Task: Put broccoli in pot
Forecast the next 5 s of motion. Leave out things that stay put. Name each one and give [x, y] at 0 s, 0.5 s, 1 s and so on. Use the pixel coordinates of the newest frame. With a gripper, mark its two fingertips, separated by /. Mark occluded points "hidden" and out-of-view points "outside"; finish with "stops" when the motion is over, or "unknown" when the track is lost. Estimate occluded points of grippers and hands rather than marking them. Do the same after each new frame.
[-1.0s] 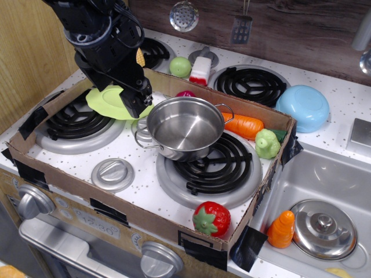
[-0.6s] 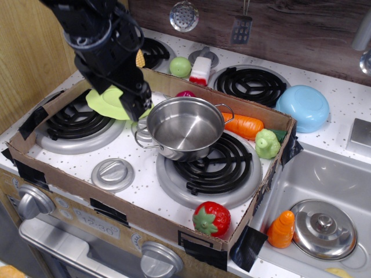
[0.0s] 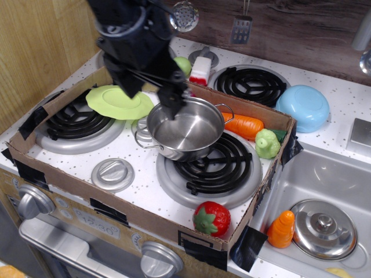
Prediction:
black robot gripper: [131, 97]/[172, 118] [189, 116]/[232, 139] [220, 123]/[262, 145] [232, 127]/[274, 150] [232, 134]/[273, 159] [233, 133]/[270, 157] [227, 123]/[262, 145] [231, 127]/[265, 148] [238, 134]/[265, 150] [253, 142]/[267, 150] [253, 142]/[268, 149]

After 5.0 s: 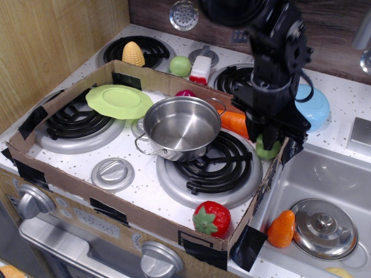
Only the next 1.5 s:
light green toy broccoli: [267, 145] [255, 101] [224, 97] [182, 93]
black robot gripper: [253, 142]/[268, 149] [240, 94]/[258, 101] [209, 89]/[227, 97] [166, 87]/[181, 94]

